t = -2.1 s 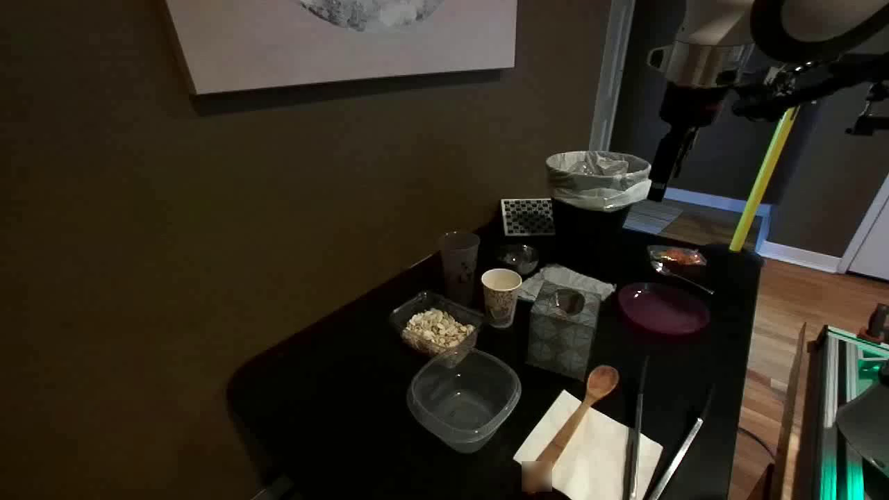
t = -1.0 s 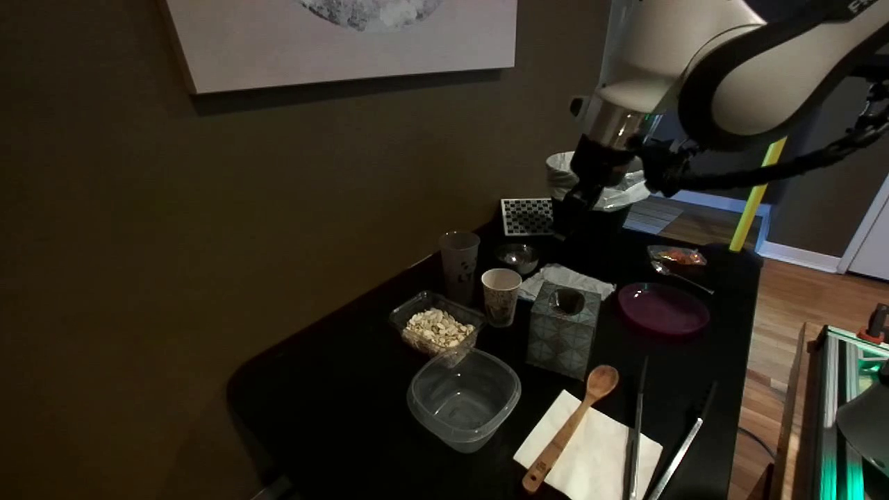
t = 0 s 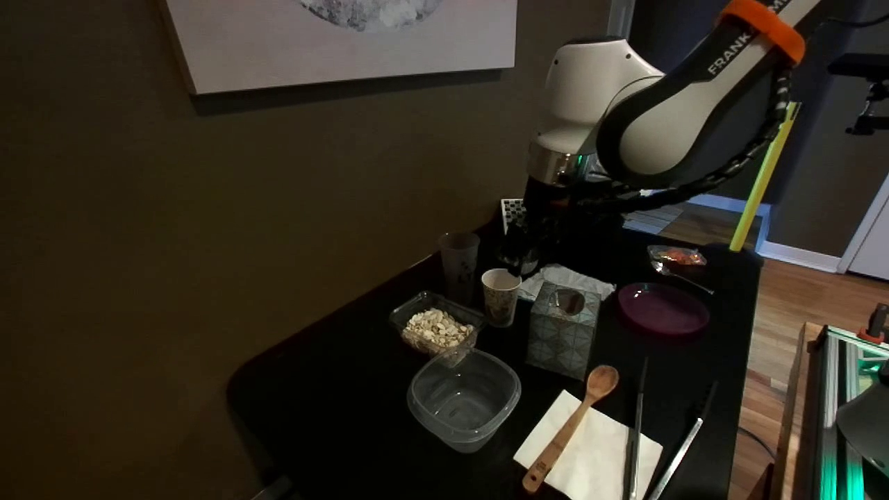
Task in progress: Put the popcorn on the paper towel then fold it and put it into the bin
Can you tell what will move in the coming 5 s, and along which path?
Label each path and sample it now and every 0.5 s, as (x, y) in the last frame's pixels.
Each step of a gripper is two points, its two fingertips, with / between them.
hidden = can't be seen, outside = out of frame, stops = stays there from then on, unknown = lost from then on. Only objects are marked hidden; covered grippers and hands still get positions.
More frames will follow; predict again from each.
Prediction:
popcorn piece: (435, 329) (435, 329) (435, 329) (435, 329) (435, 329) (435, 329) (435, 328) (434, 324) (433, 320) (446, 306) (475, 279)
gripper: (544, 256)/(515, 273) (516, 274)/(481, 289) (483, 289)/(447, 303) (466, 305)/(428, 316) (461, 316)/(422, 324) (459, 325)/(421, 332) (446, 328)/(429, 331) (436, 327)/(434, 327) (435, 327)/(434, 327) (430, 311)/(428, 311) (447, 288)/(446, 288)

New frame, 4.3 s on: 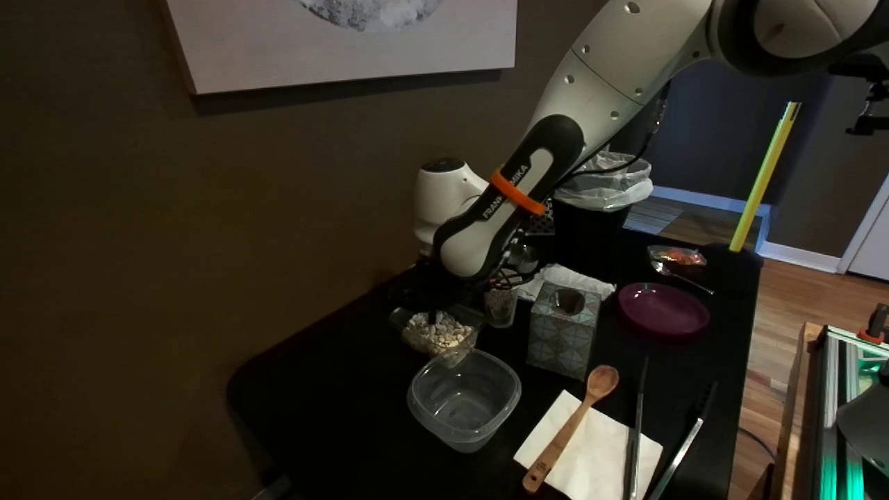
popcorn piece: (432, 318) (461, 291) (490, 265) (520, 248) (540, 249) (559, 247) (589, 247) (587, 262) (574, 276) (563, 278) (557, 278)
gripper: (432, 320)/(430, 321) (433, 301)/(432, 301) (472, 271)/(471, 272) (527, 247)/(526, 247) (536, 242)/(535, 242) (556, 241)/(555, 242) (587, 241)/(586, 242) (585, 258)/(584, 258) (574, 277)/(573, 277) (563, 276)/(562, 276) (566, 269)/(550, 276)

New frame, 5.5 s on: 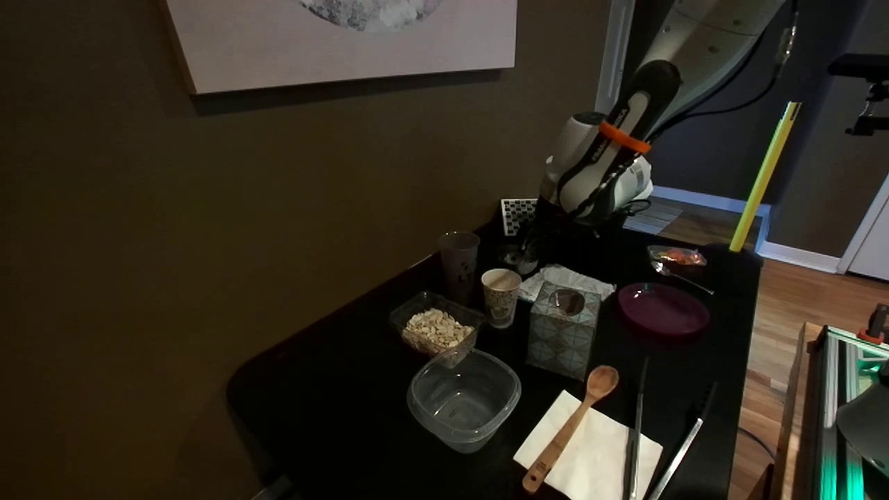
gripper: (547, 242)/(522, 254) (558, 218)/(531, 232) (597, 232)/(571, 249) (605, 267)/(577, 281) (607, 278)/(579, 290) (608, 292)/(579, 303) (600, 300)/(570, 311) (591, 309)/(567, 317) (580, 314)/(573, 316) (572, 296)/(572, 297) (571, 274)/(571, 274)

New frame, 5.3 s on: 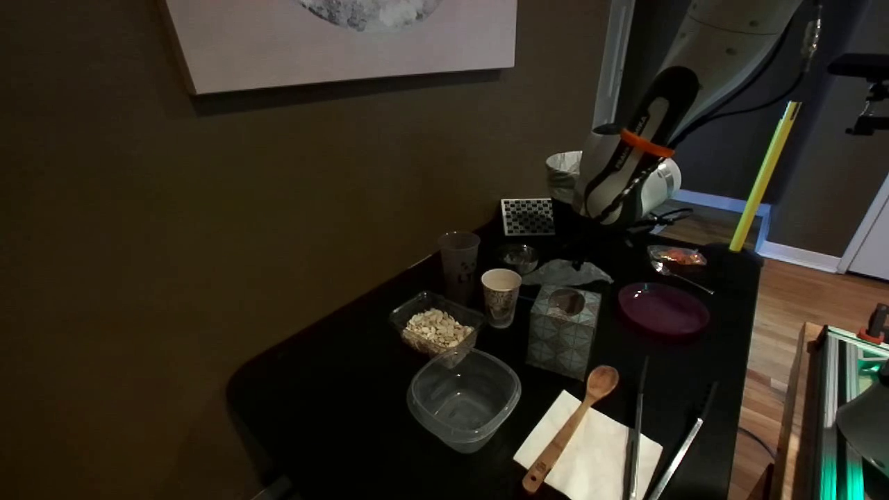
crumpled white paper towel: (567, 274) (567, 274) (568, 275) (568, 275) (570, 274) (571, 273) (573, 272) (575, 270) (568, 266) (559, 255) (561, 229)
gripper: (576, 268)/(576, 268) (575, 272)/(574, 273) (574, 272)/(572, 272) (577, 272)/(568, 276) (585, 266)/(562, 277) (591, 271)/(564, 284) (586, 273)/(566, 282) (578, 276)/(571, 279) (568, 276)/(567, 277) (562, 262)/(560, 263) (574, 232)/(572, 233)

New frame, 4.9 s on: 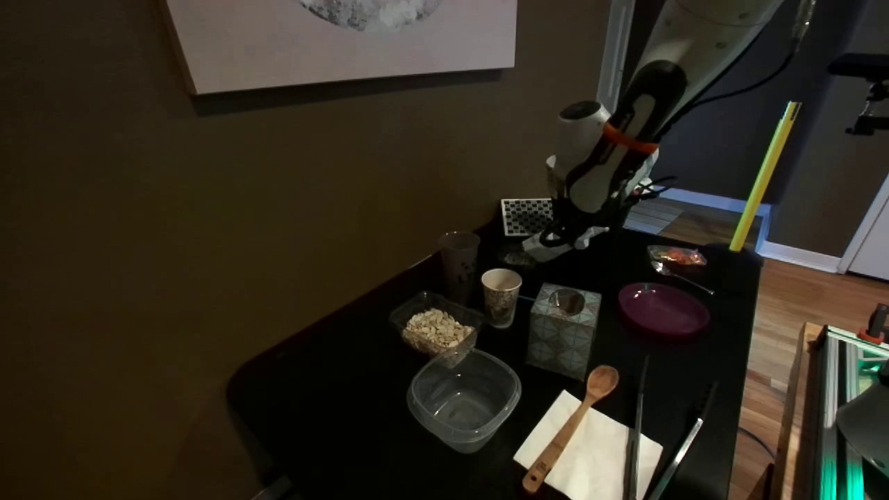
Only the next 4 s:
crumpled white paper towel: (560, 243) (565, 192) (577, 152) (598, 131) (608, 125) (594, 149) (592, 158) (595, 162) (597, 167)
gripper: (573, 243)/(571, 244) (575, 195)/(573, 196) (578, 141)/(576, 142) (605, 126)/(603, 127) (618, 126)/(616, 126) (599, 144)/(595, 144) (601, 144)/(579, 147) (601, 127)/(569, 129) (615, 99)/(581, 102)

